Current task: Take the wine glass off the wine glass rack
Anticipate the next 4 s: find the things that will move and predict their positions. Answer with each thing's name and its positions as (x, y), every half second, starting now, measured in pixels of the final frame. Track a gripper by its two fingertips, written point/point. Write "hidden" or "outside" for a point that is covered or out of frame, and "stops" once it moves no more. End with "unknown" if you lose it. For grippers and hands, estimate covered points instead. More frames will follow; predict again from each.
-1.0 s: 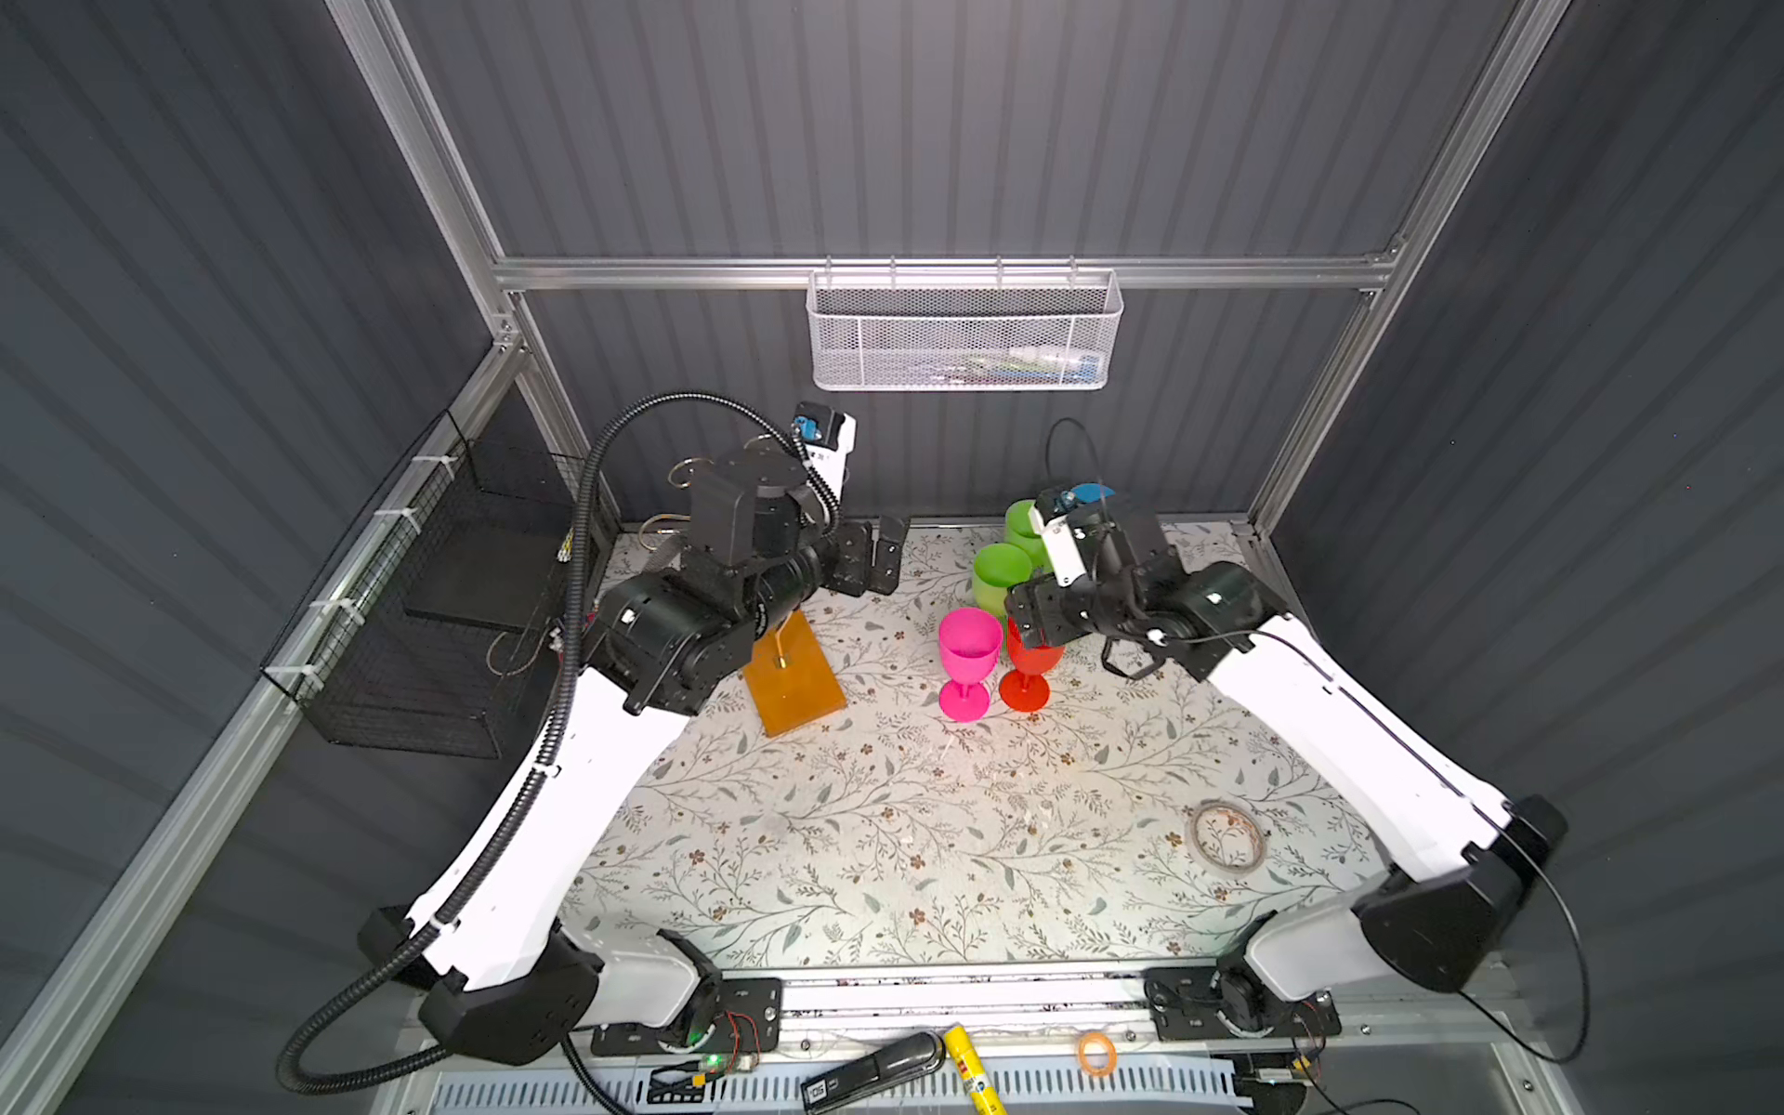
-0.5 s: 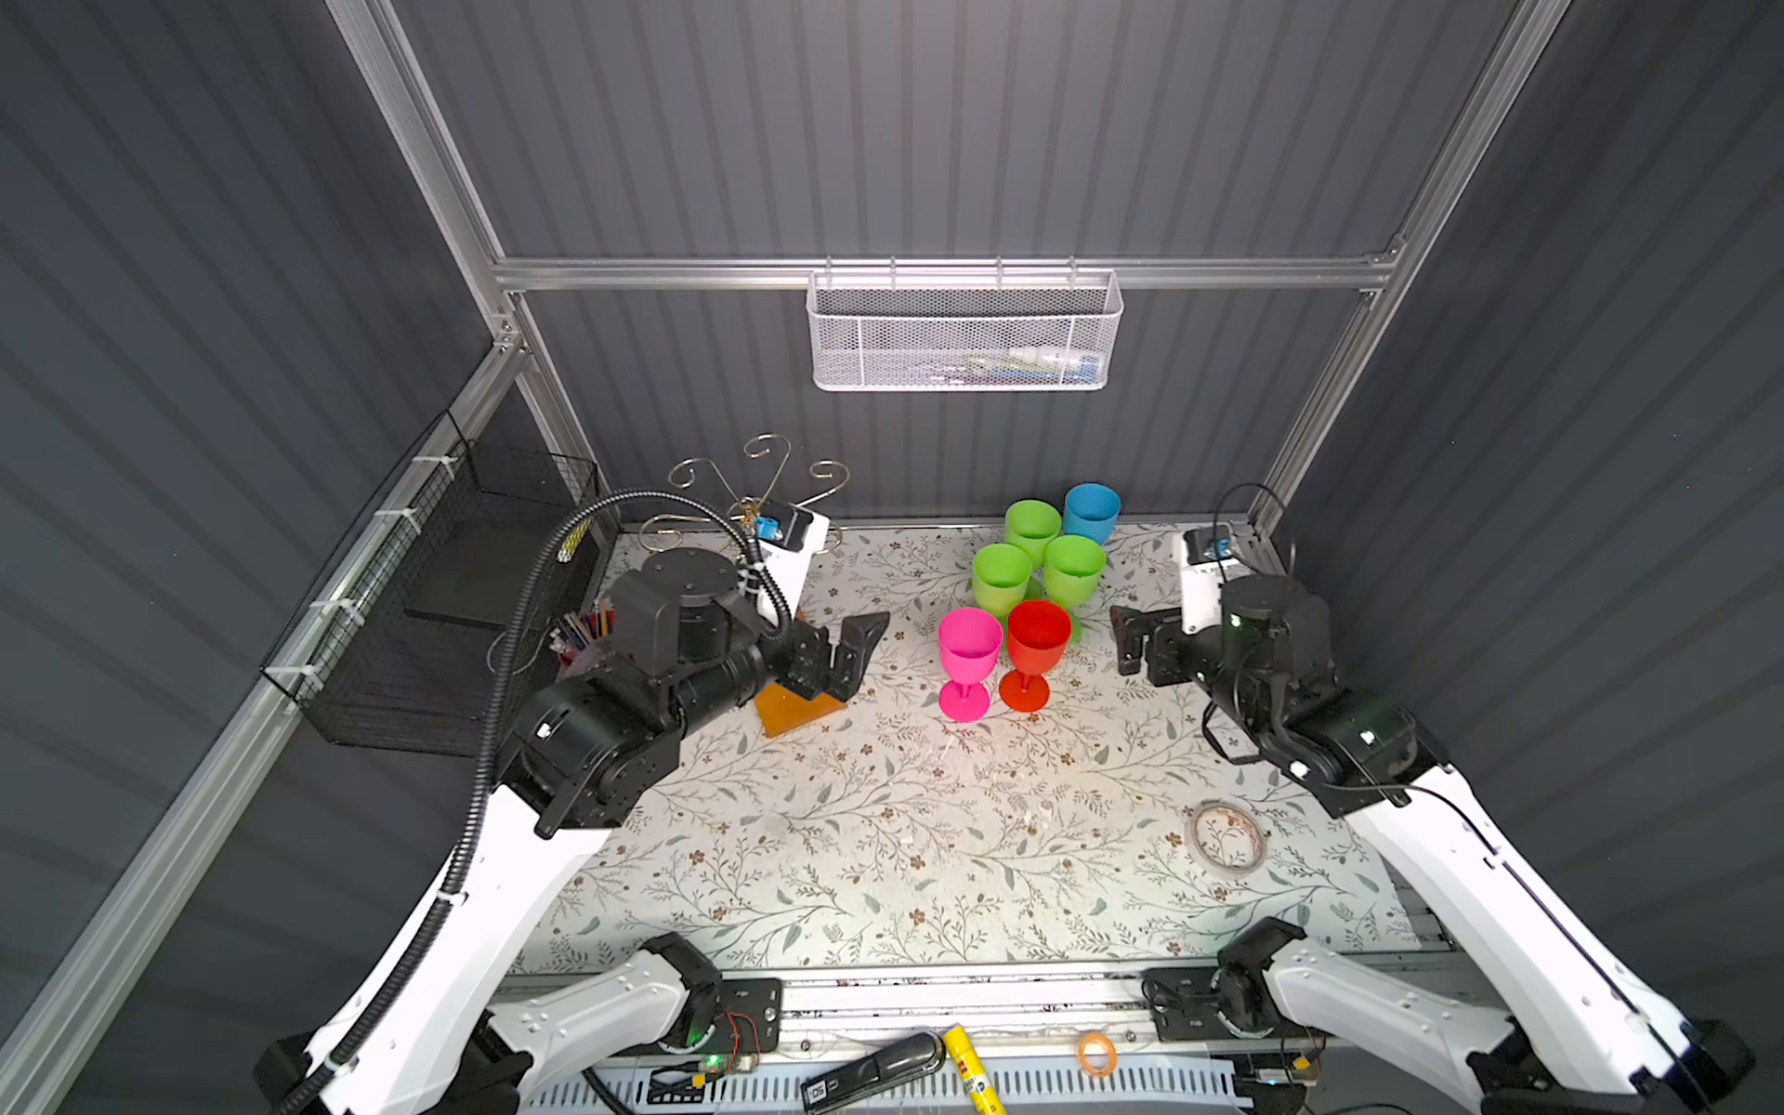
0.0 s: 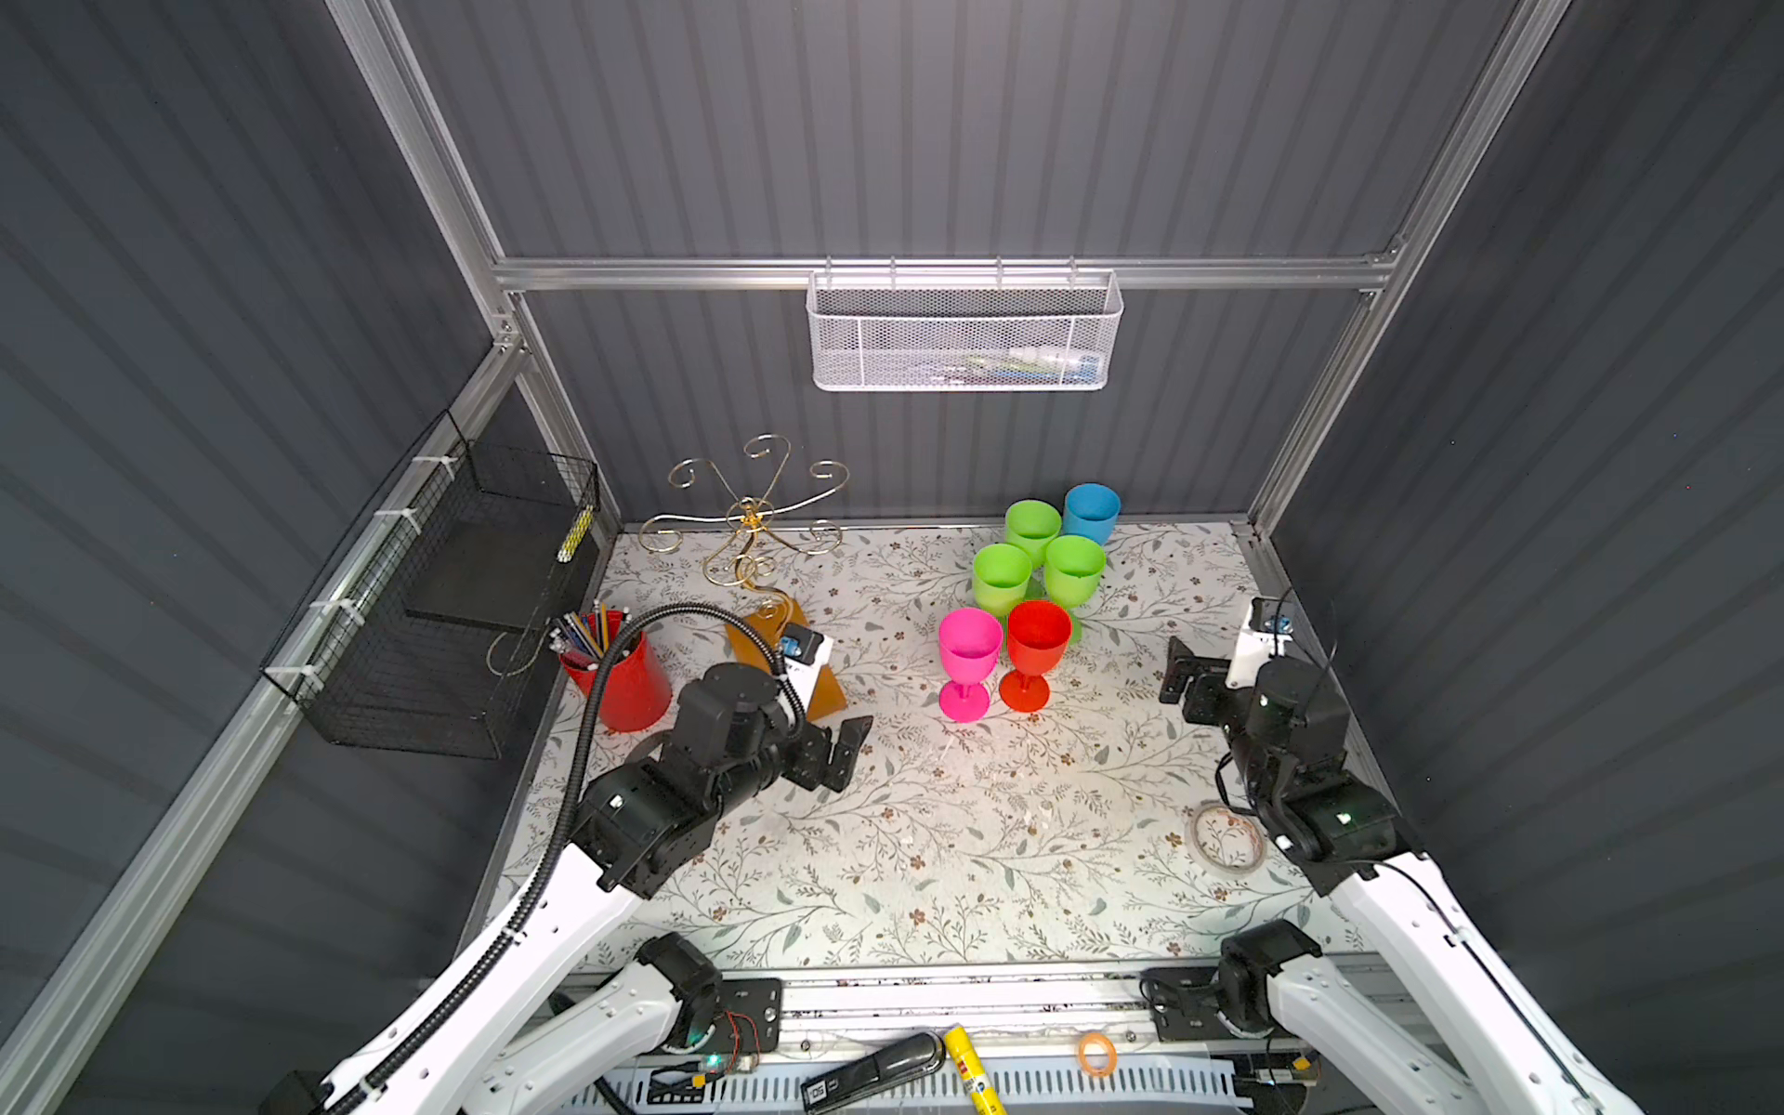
robot's left gripper: (797, 685)/(869, 720) (699, 718)/(781, 715) (665, 723)/(745, 705) (630, 728)/(703, 700) (681, 712)/(750, 706) (698, 686)/(765, 687) (700, 670)/(765, 669) stops
robot's right gripper: (1173, 639)/(1257, 648) (1164, 678)/(1243, 689) (1180, 681)/(1258, 694) (1189, 678)/(1265, 695) (1183, 680)/(1258, 695) (1193, 683)/(1264, 701) (1194, 665)/(1262, 682) (1170, 650)/(1236, 661) (1169, 651)/(1235, 661)

